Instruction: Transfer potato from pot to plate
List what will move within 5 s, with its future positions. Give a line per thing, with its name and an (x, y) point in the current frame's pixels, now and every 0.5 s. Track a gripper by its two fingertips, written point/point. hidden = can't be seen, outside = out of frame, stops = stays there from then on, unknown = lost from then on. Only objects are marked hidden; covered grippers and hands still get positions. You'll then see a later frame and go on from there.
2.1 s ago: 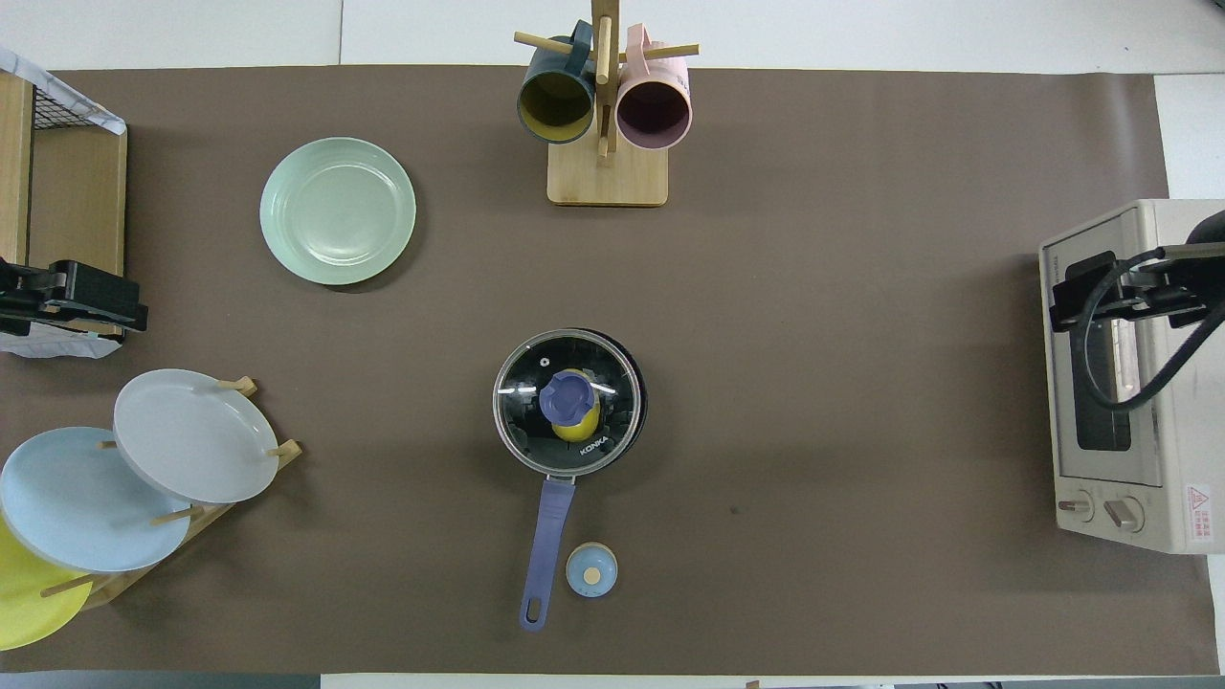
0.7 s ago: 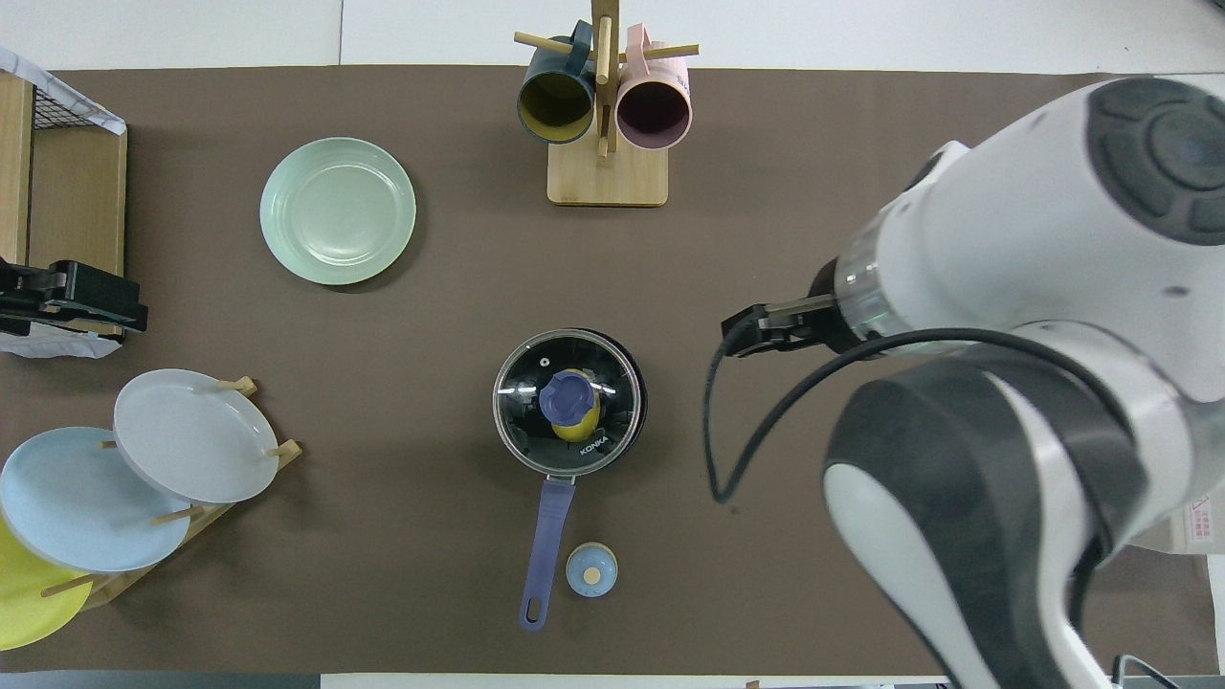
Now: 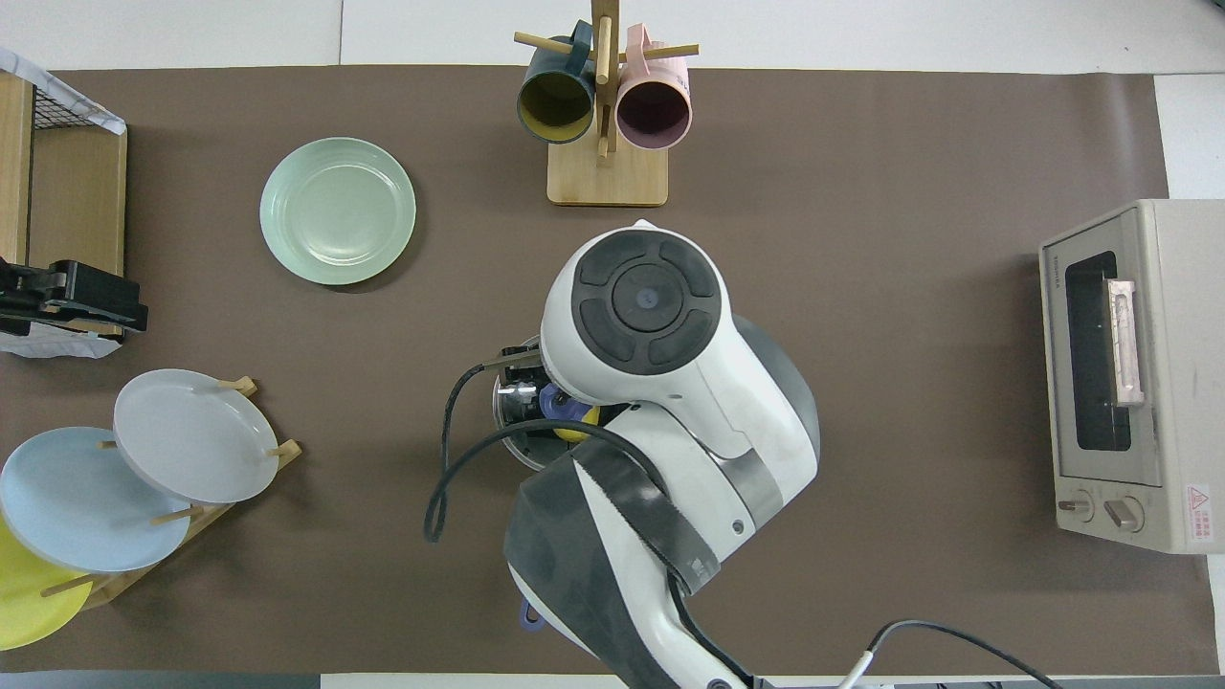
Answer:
glass lid with blue knob: (567, 402) (567, 402) (567, 402) (567, 402) (567, 402) (568, 400) (595, 373) (635, 345) (848, 295) (891, 309) (922, 317)
robot's left gripper: (134, 316)/(24, 321) (134, 316)/(24, 321) (134, 316)/(24, 321) (134, 316)/(24, 321) (134, 316)/(24, 321) (134, 316)/(24, 321) (134, 316)/(24, 321) (135, 316)/(26, 321) (212, 337)/(106, 331) (371, 363)/(275, 356) (562, 399)/(482, 396)
robot's right gripper: (615, 356)/(533, 374) (606, 370)/(529, 388) (603, 381)/(527, 399) (604, 392)/(530, 410) (598, 391)/(535, 406) (593, 392)/(541, 404) (607, 366)/(552, 379) (707, 311)/(654, 328) (881, 272)/(833, 289) (945, 287)/(903, 309) (956, 297)/(915, 320)

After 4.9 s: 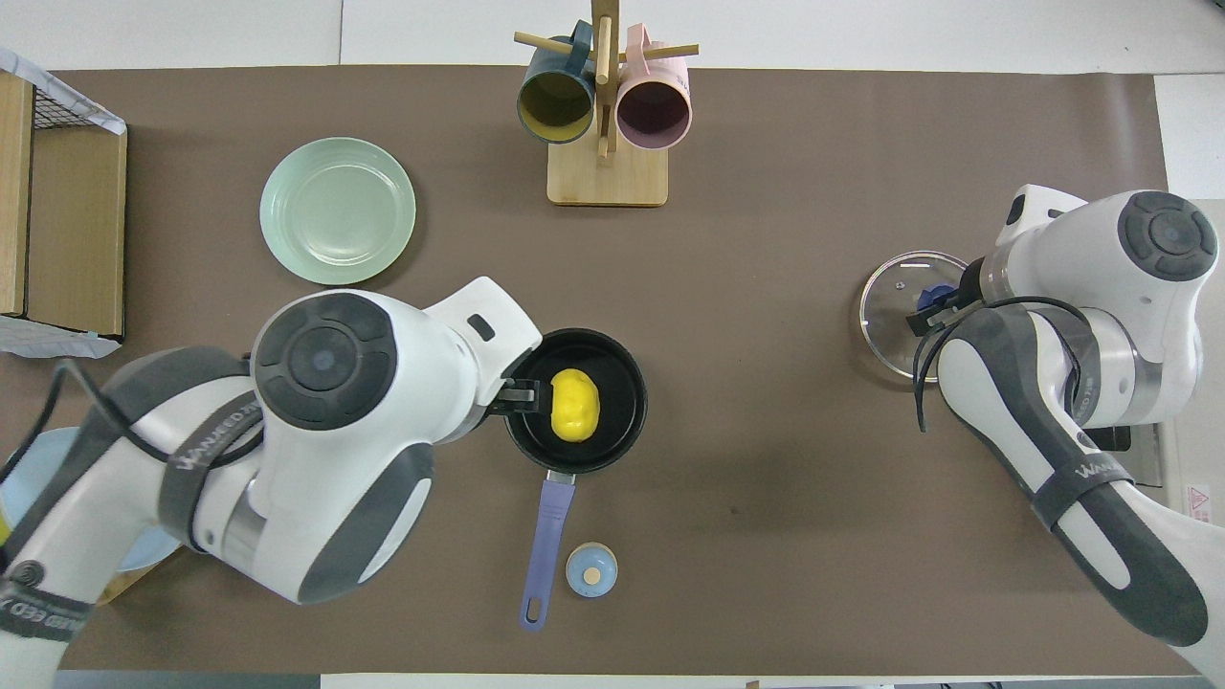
yellow potato: (574, 404) (574, 404) (574, 404) (574, 404) hidden hidden hidden (410, 270) (336, 211) (323, 185) (328, 194)
robot's left gripper: (528, 396)/(445, 392) (595, 398)/(520, 396) (601, 395)/(529, 397) (607, 403)/(537, 406) (605, 408)/(537, 413) (600, 415)/(558, 420) (603, 407)/(558, 414) (450, 275)/(398, 288) (351, 198)/(304, 204) stops
robot's right gripper: (959, 296)/(917, 318) (964, 295)/(909, 325) (1004, 280)/(932, 309) (1072, 302)/(975, 319) (1133, 319)/(1029, 330) (1126, 320)/(1023, 332) (1133, 318)/(1029, 330) (1135, 316)/(1032, 327) (1163, 316)/(1059, 322) stops

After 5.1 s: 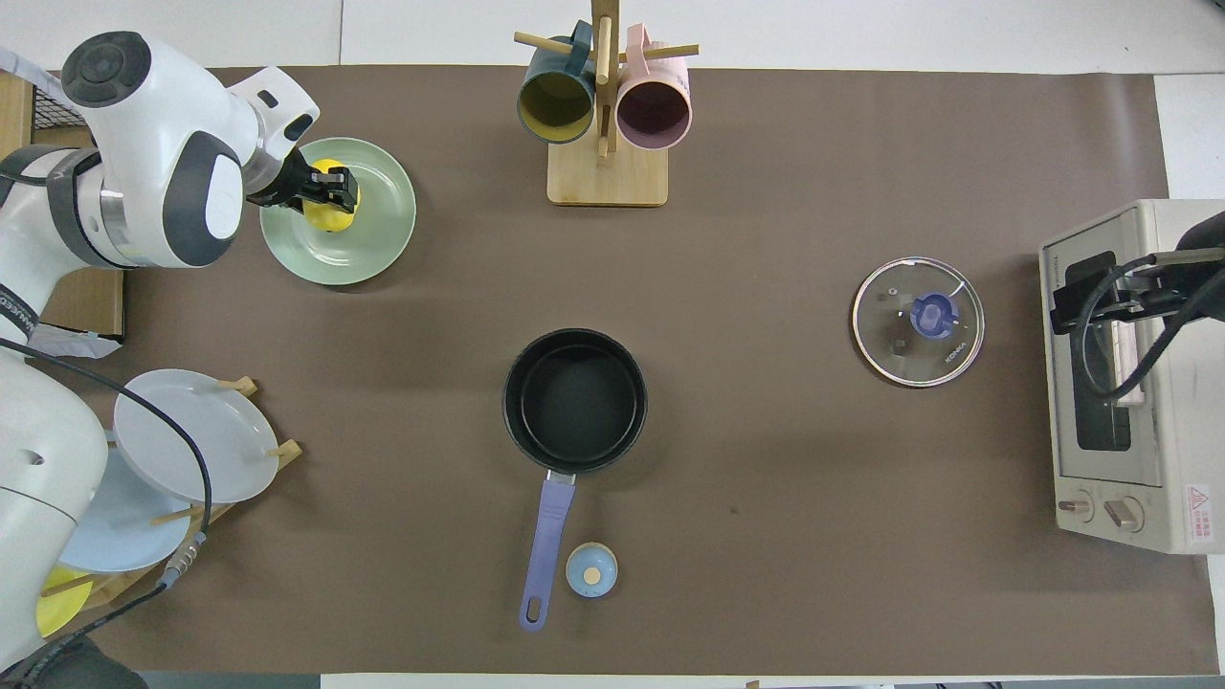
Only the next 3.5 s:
robot's left gripper: (346, 204)/(306, 205) (345, 199)/(284, 197) (241, 178)/(154, 179) (133, 267)/(22, 270) (163, 320)/(55, 321) (126, 315)/(12, 318) (138, 322)/(25, 324) (140, 322)/(29, 326)

